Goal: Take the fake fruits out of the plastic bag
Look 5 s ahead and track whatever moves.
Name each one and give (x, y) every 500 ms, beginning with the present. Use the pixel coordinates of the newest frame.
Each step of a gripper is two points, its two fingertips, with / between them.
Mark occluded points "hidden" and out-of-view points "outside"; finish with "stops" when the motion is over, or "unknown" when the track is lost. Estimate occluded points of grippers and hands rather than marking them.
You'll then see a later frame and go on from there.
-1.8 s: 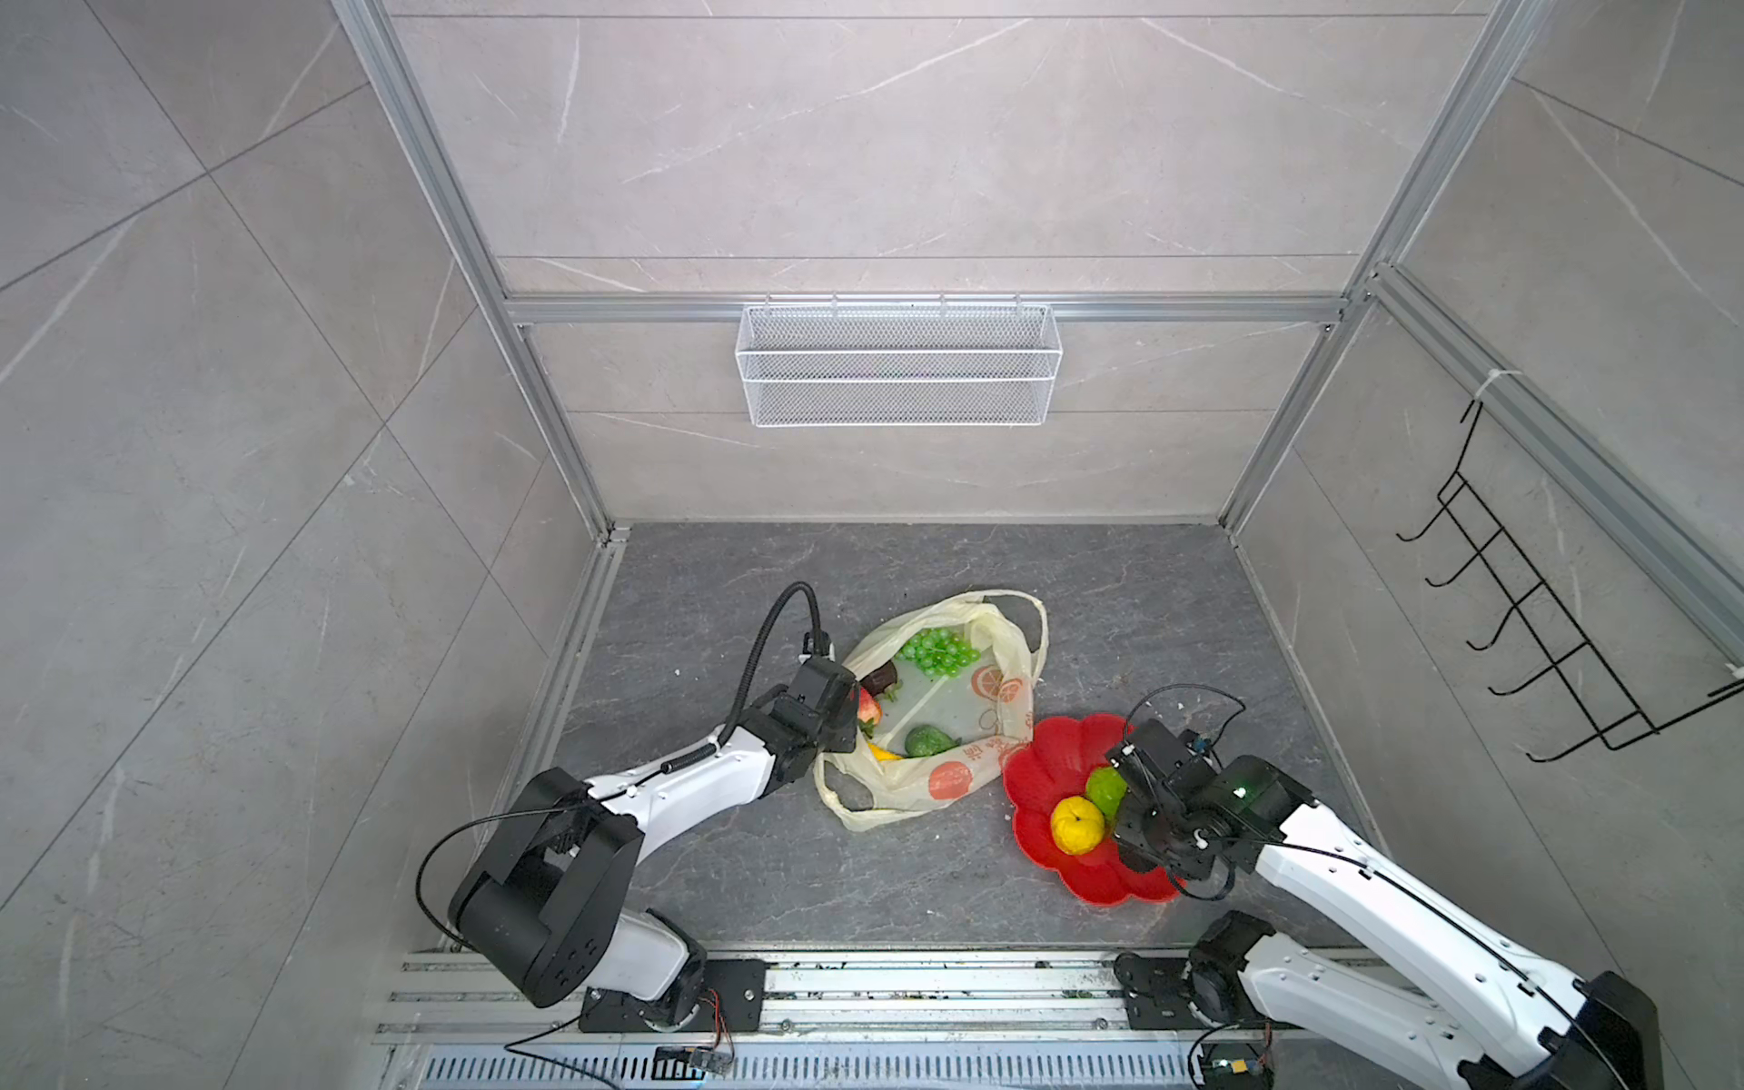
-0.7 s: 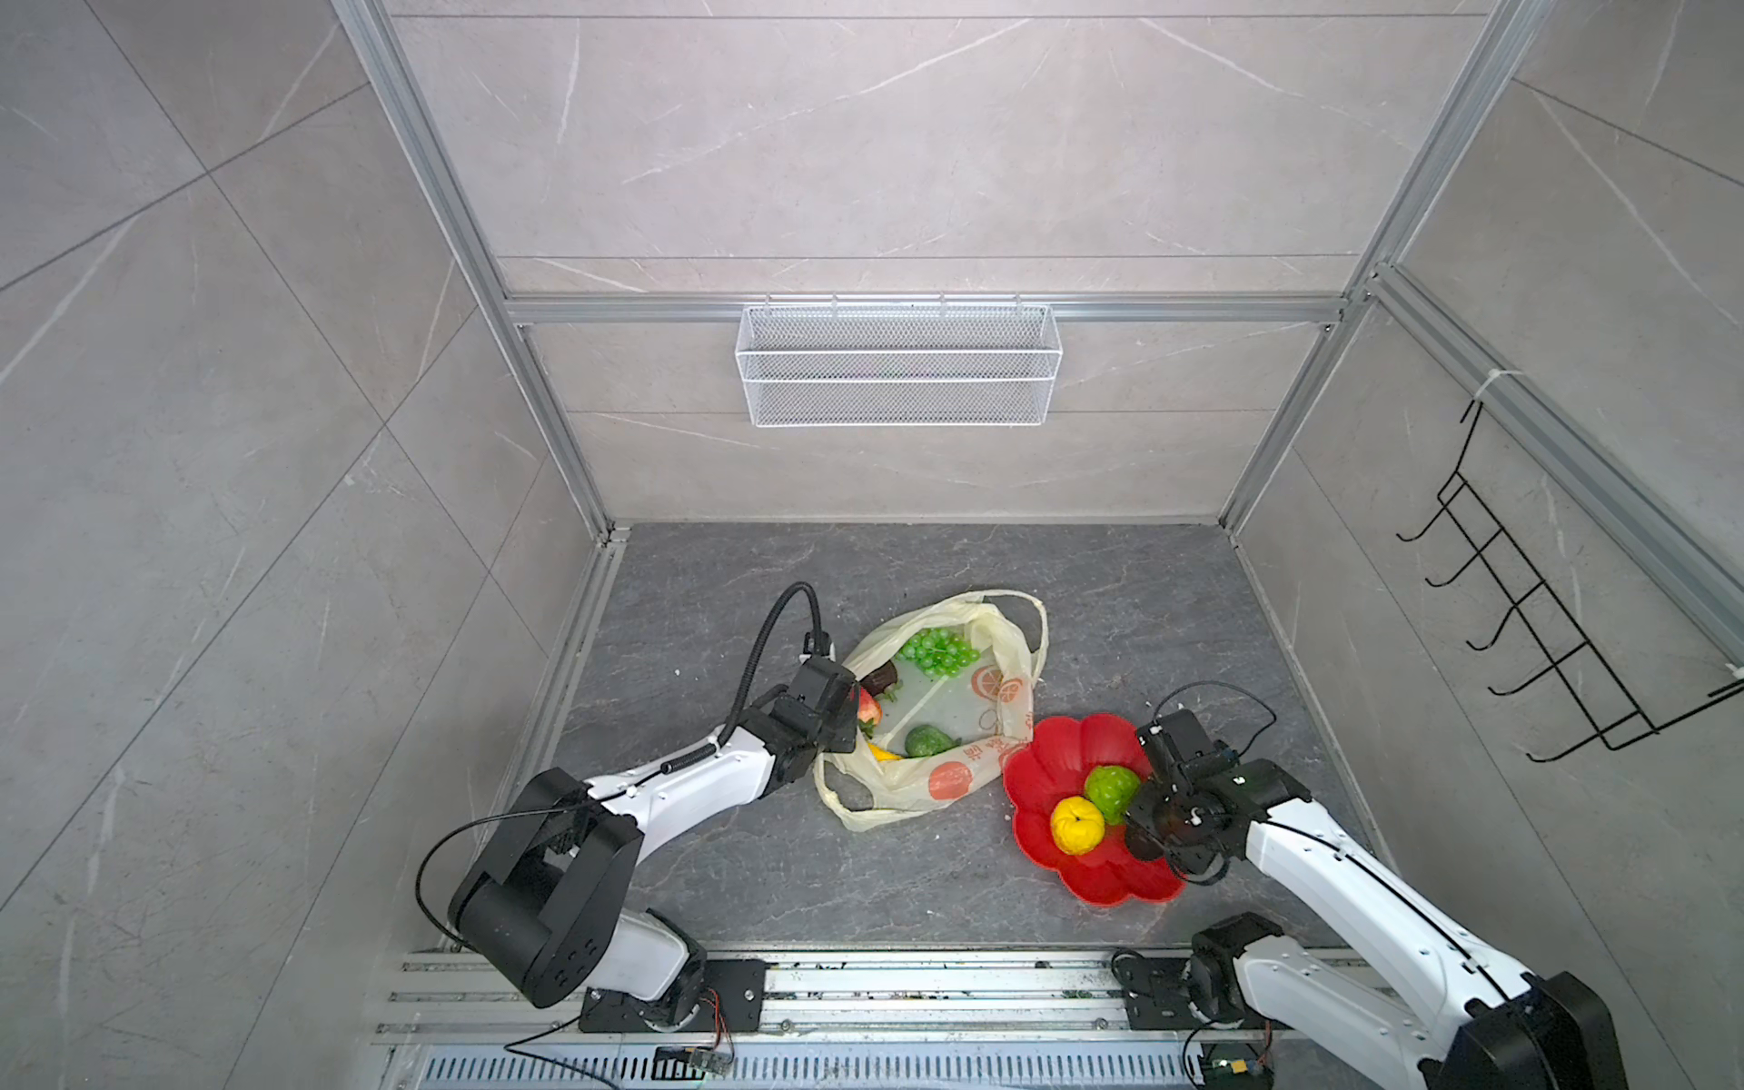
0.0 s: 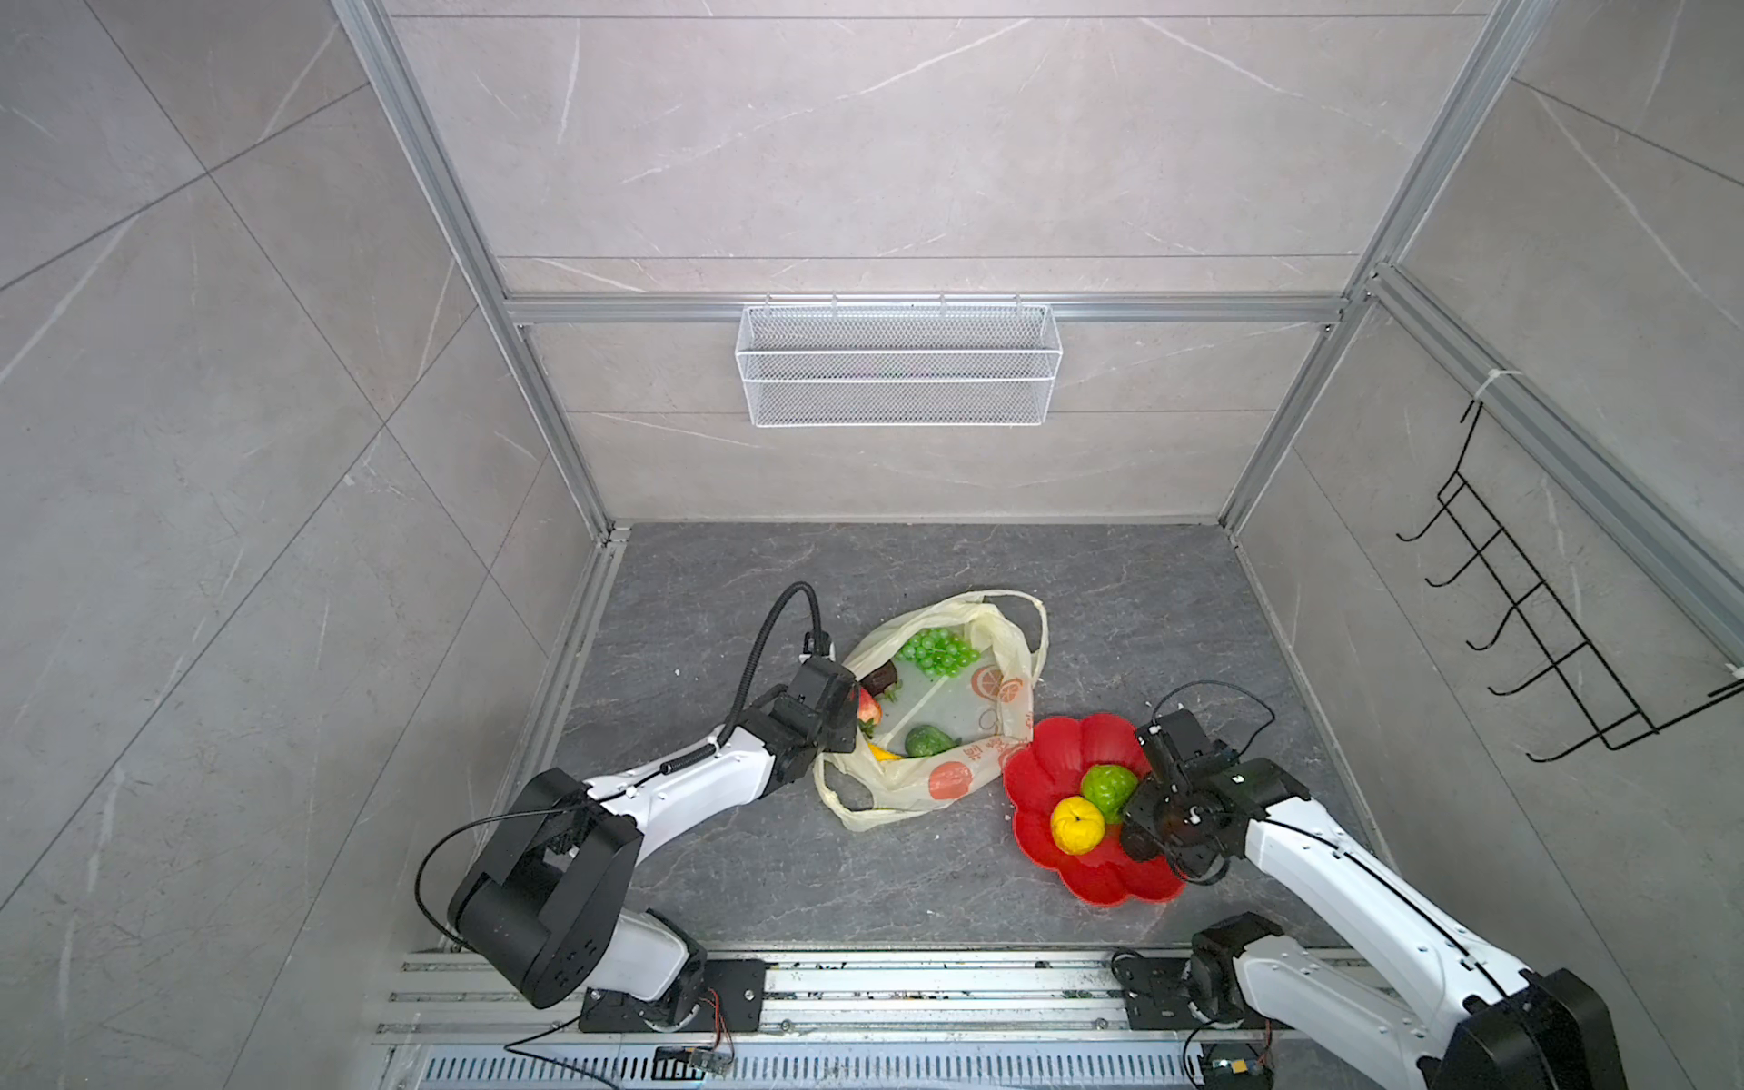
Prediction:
right gripper: (1131, 856)/(1142, 815) (1136, 839)/(1144, 796) (1107, 807)/(1118, 766) (1040, 769)/(1053, 731) (933, 739)/(943, 702) (907, 744)/(916, 709) (905, 750)/(916, 715) (907, 752)/(918, 719) (907, 745)/(918, 712) (918, 734)/(928, 701) (982, 778)/(994, 746)

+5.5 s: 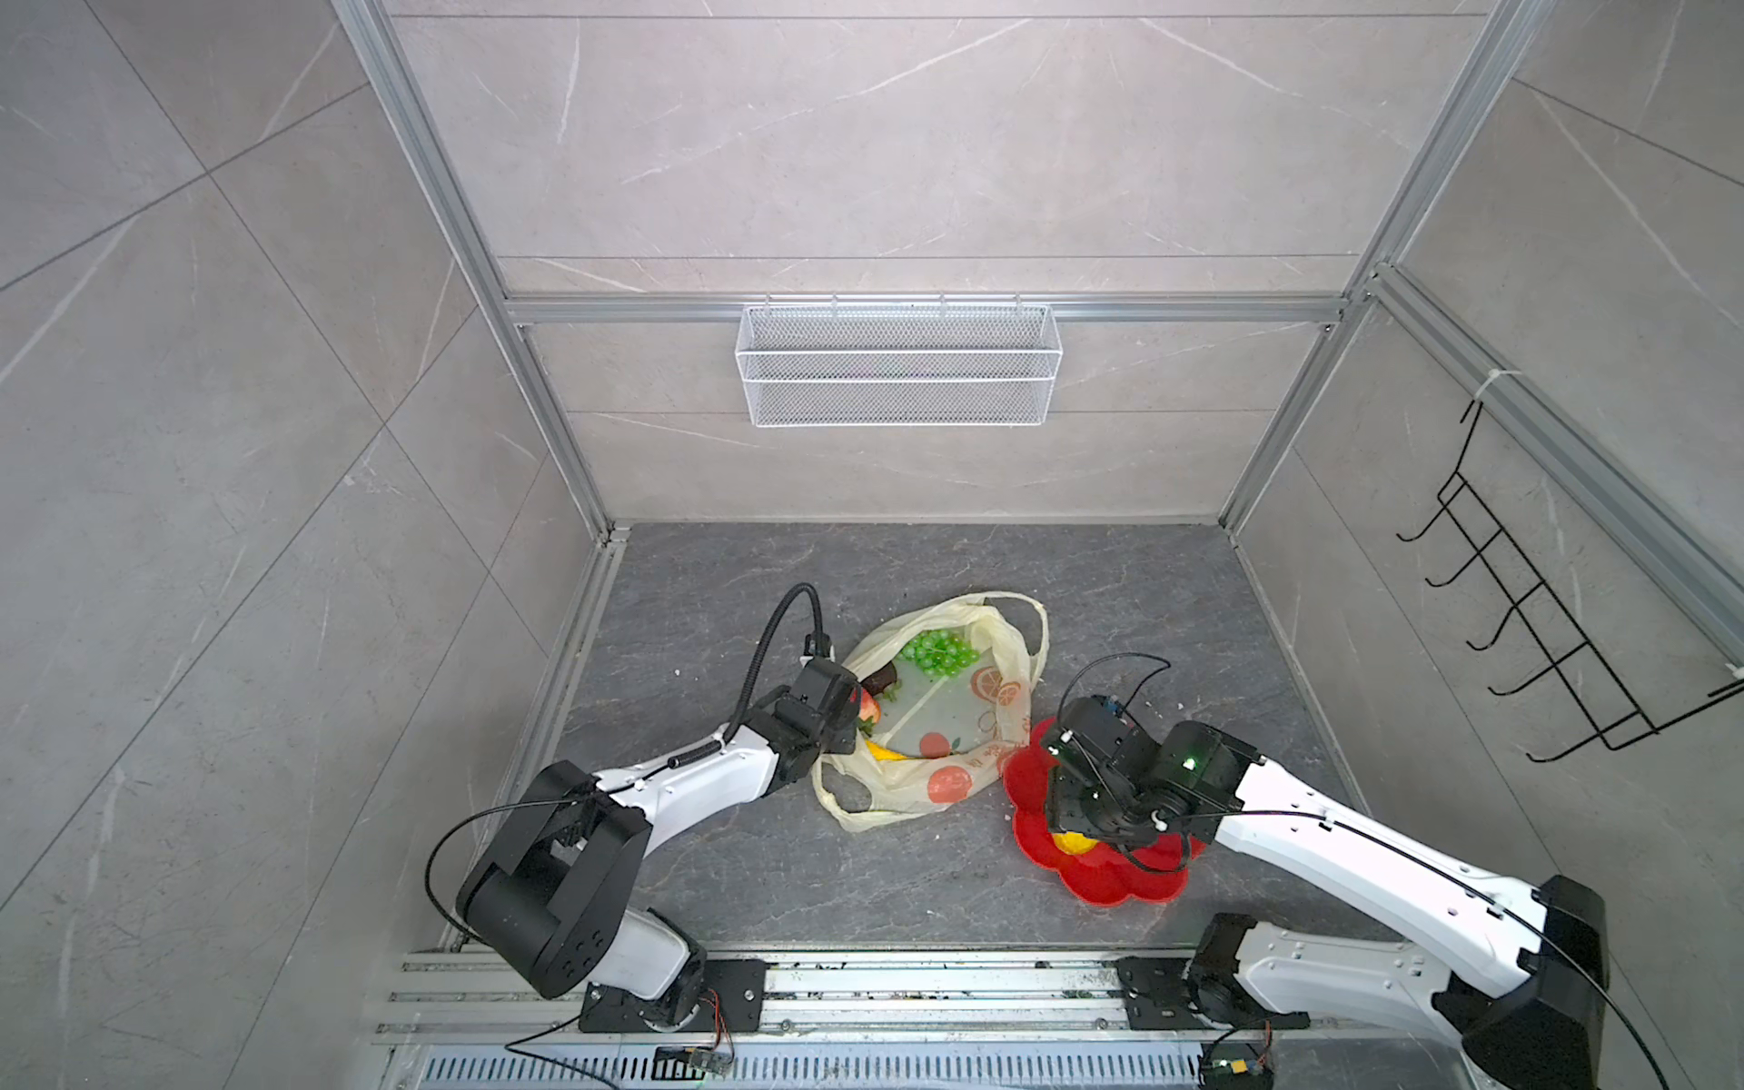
right gripper: (1055, 828)/(1068, 798) (1077, 865)/(1093, 835) (1081, 876)/(1102, 847) (1079, 877)/(1107, 852) (1076, 875)/(1117, 856) (1070, 870)/(1124, 858) (1057, 853)/(1115, 845) (995, 766)/(1019, 733) (957, 746)/(973, 706) (919, 726)/(927, 679) (894, 711)/(898, 661)

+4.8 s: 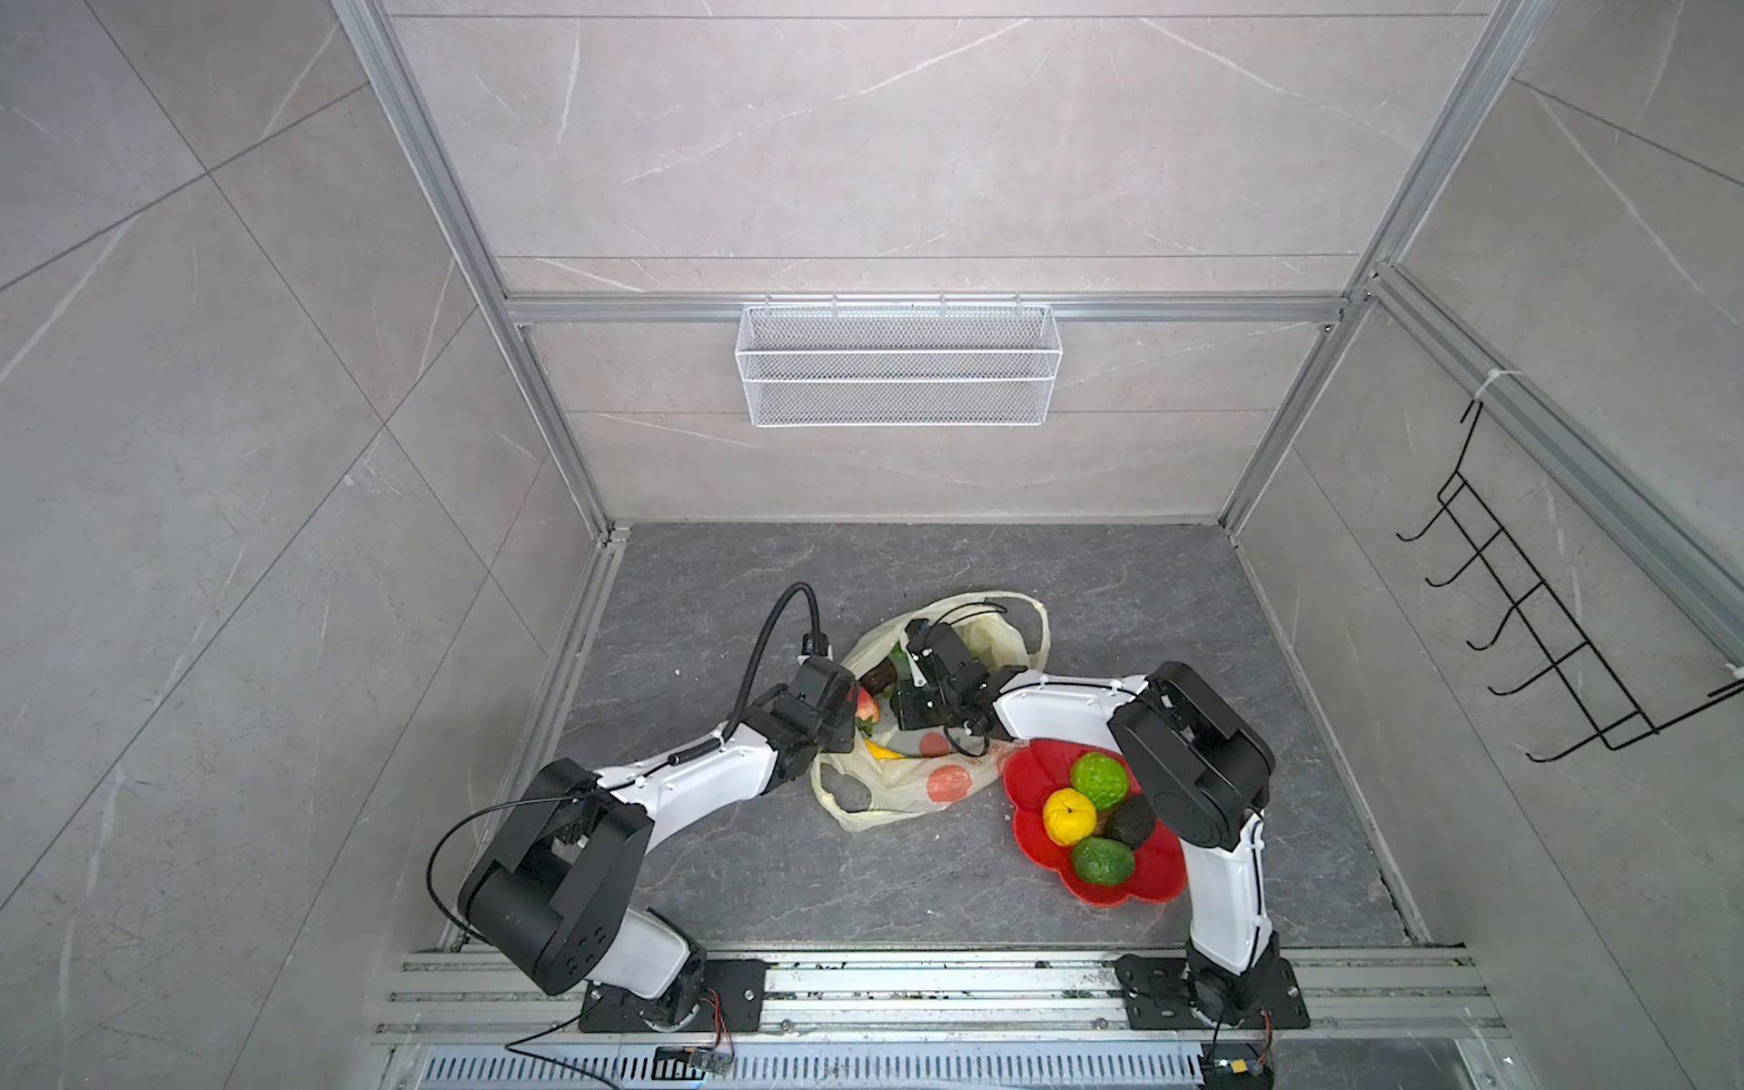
dark brown fruit: (880, 679) (880, 676) (880, 674) (898, 682) (934, 702) (999, 740) (1035, 757) (1049, 761) stops
right gripper: (897, 714)/(899, 662) (891, 706)/(896, 660) (885, 698)/(892, 658) (899, 704)/(909, 665) (934, 724)/(945, 684) (999, 762)/(1012, 723) (1032, 778)/(1047, 742) (1044, 780)/(1060, 747) stops

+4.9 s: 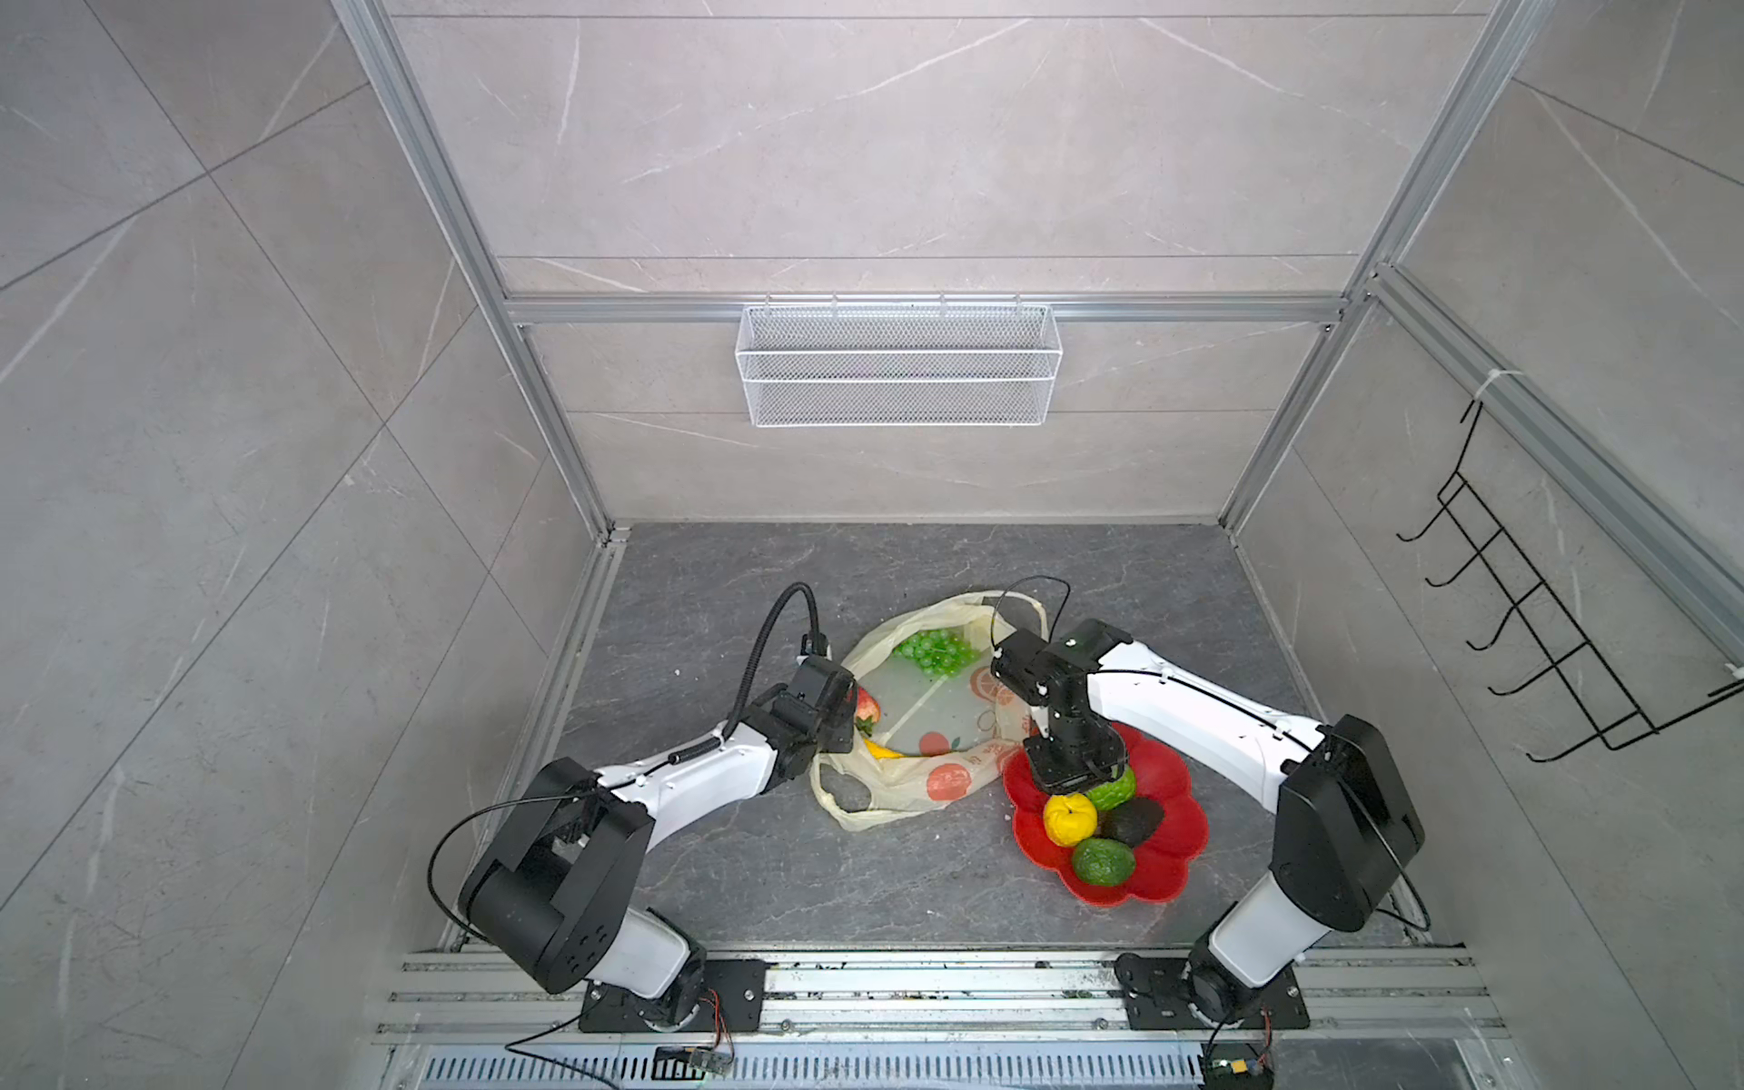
red strawberry: (864, 708) (864, 708) (866, 708) (869, 706) (873, 701) (877, 697) (886, 692) (914, 687) (976, 702) (1030, 738) hidden
right gripper: (1041, 790)/(1068, 755) (1011, 768)/(1044, 738) (931, 742)/(946, 704) (883, 730)/(891, 689) (873, 722)/(882, 683) (871, 716)/(882, 680) (880, 711)/(892, 676) (906, 707)/(920, 671) (968, 722)/(982, 686) (1036, 773)/(1052, 738) (1078, 824)/(1095, 789)

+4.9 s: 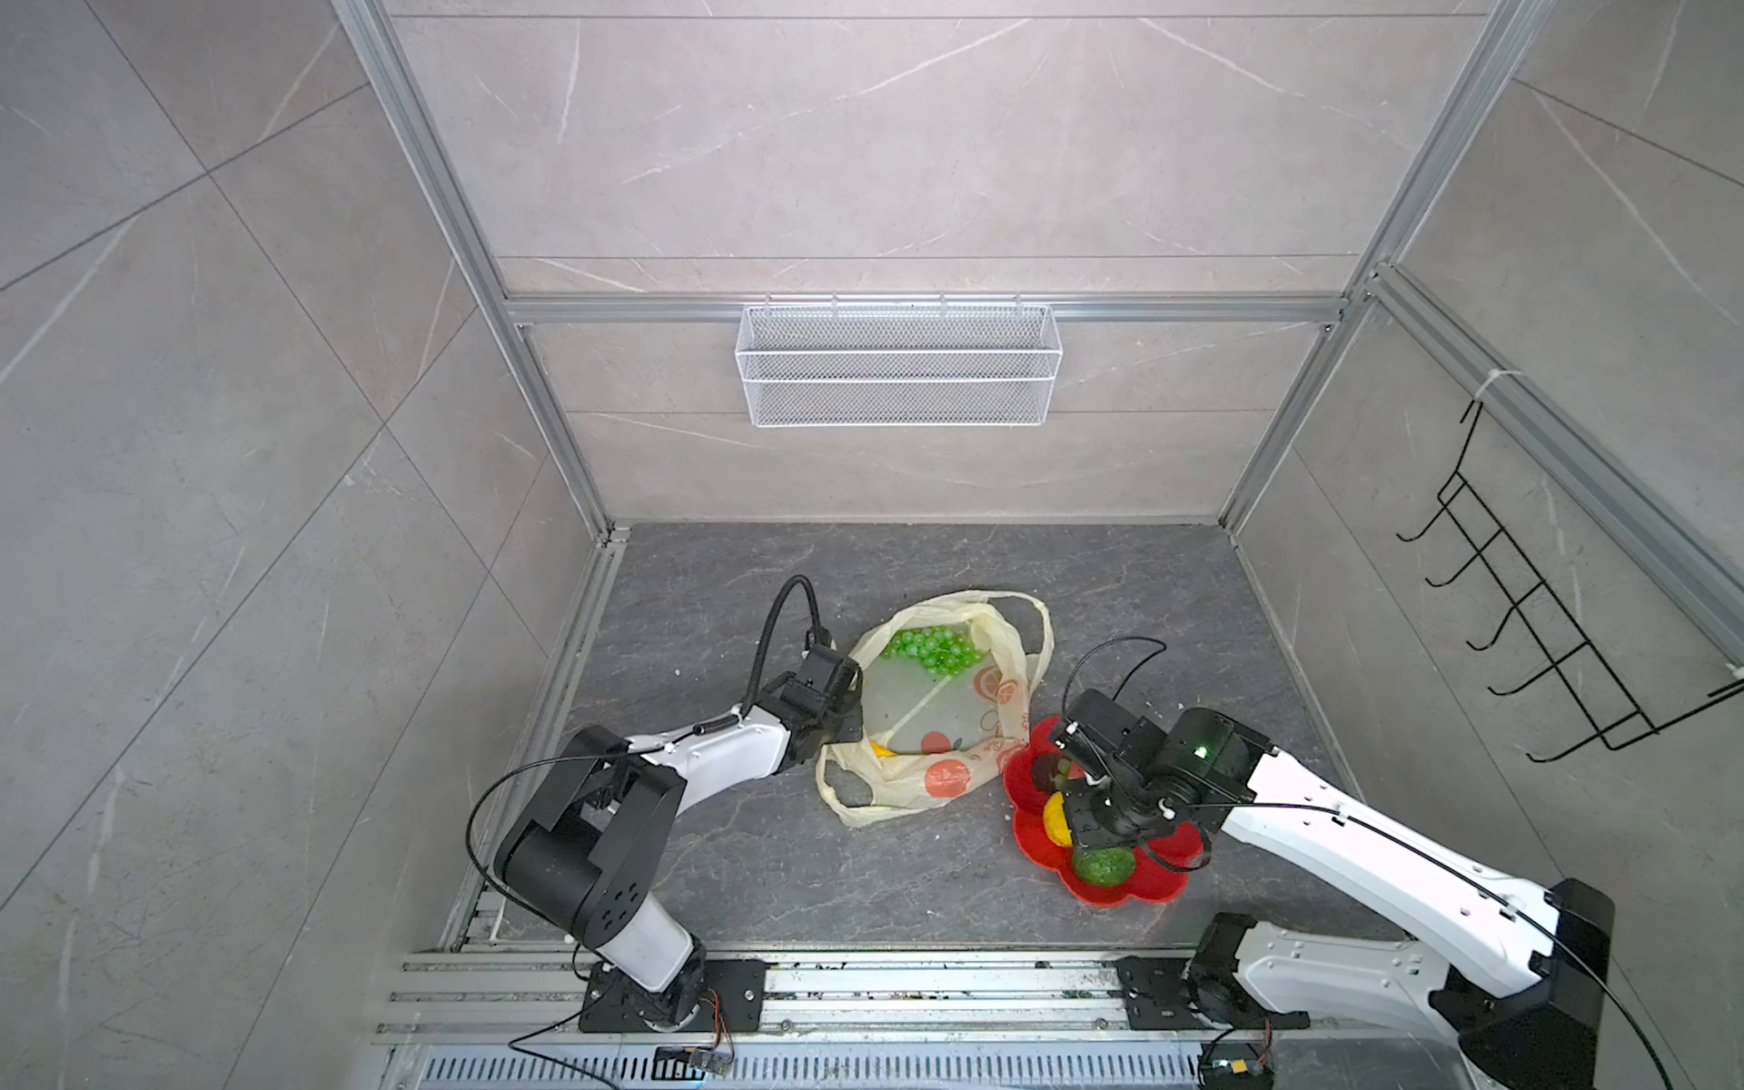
right gripper: (1074, 817)/(1090, 782) (1090, 842)/(1109, 809) (1093, 842)/(1115, 812) (1092, 839)/(1119, 812) (1089, 839)/(1123, 812) (1083, 832)/(1121, 806) (1064, 807)/(1100, 781) (955, 746)/(975, 716) (873, 723)/(889, 695) (850, 718)/(871, 700) (847, 717)/(867, 706)

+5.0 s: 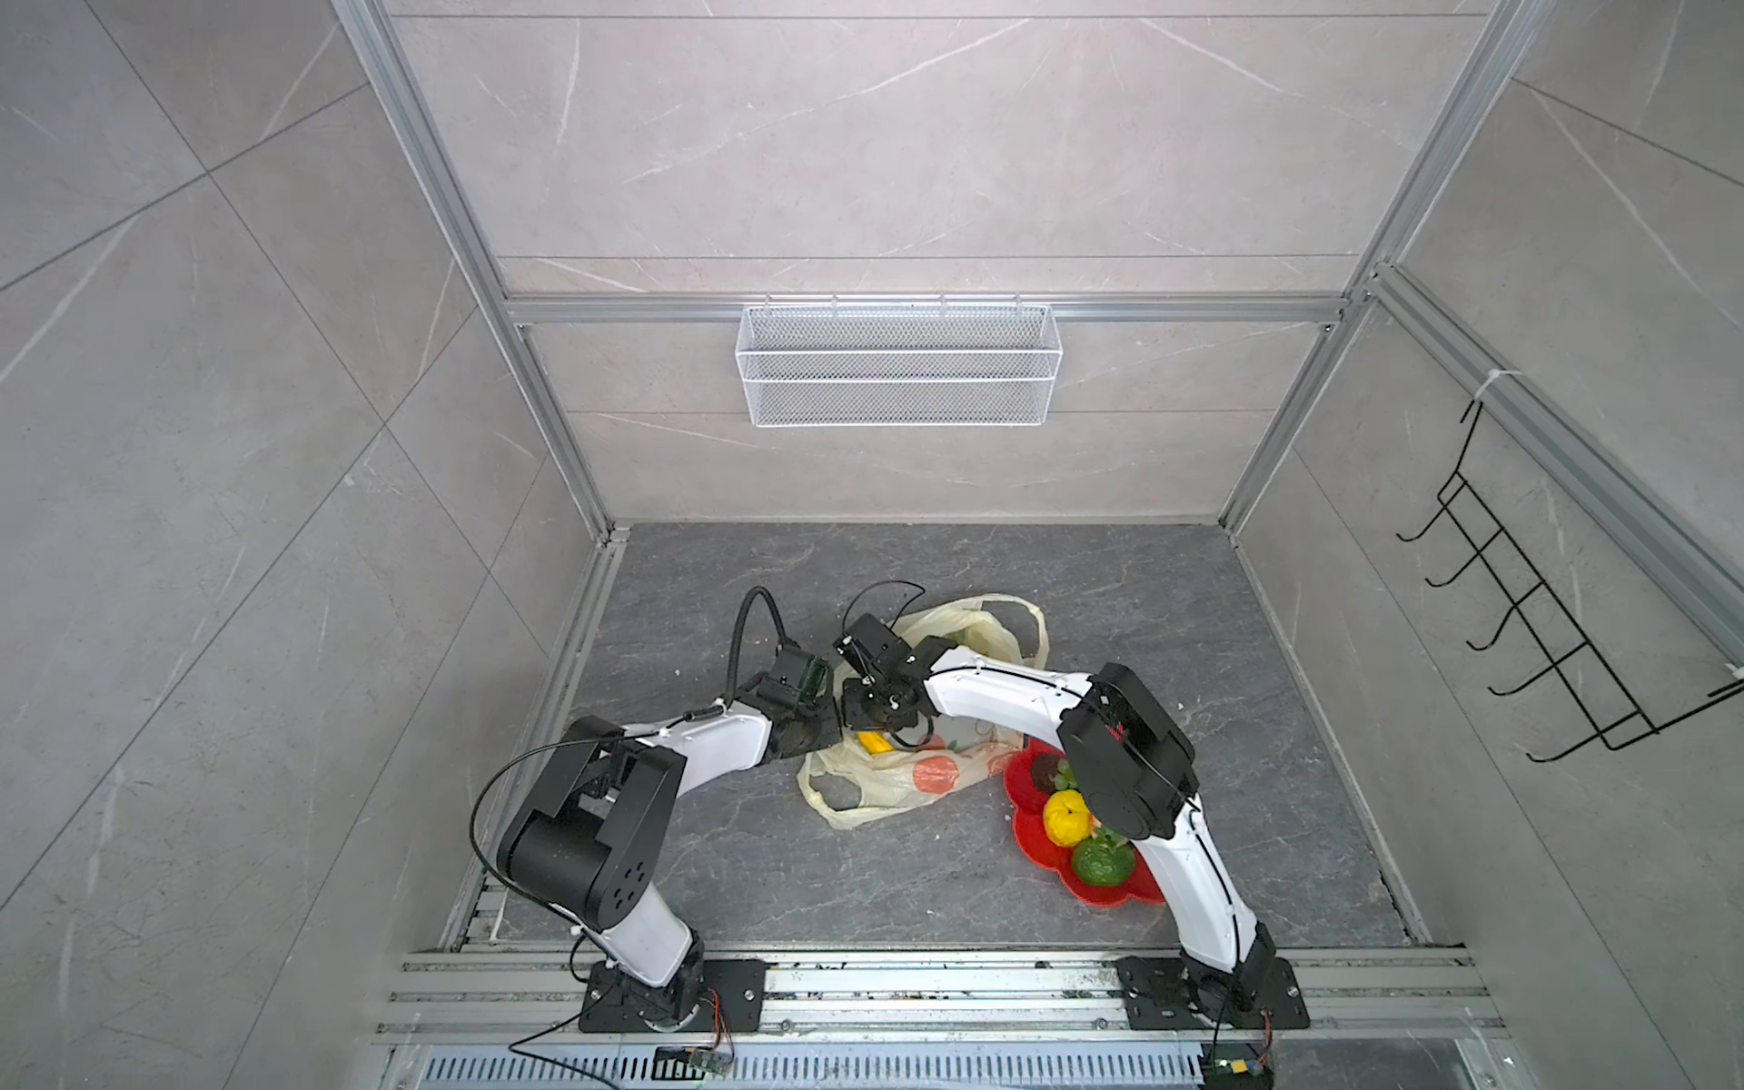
yellow banana: (864, 722) (872, 722) (888, 719) (901, 715) (910, 710) (930, 702) (977, 728) (1026, 803) (1046, 828) (1059, 845) (1065, 852)
right gripper: (847, 717)/(867, 706) (850, 714)/(869, 703) (864, 706)/(883, 695) (872, 698)/(891, 687) (878, 688)/(897, 679) (898, 677)/(917, 669) (949, 702)/(968, 691) (991, 762)/(1010, 754) (1011, 796)/(1030, 788) (1018, 815)/(1037, 807) (1021, 822)/(1041, 814)

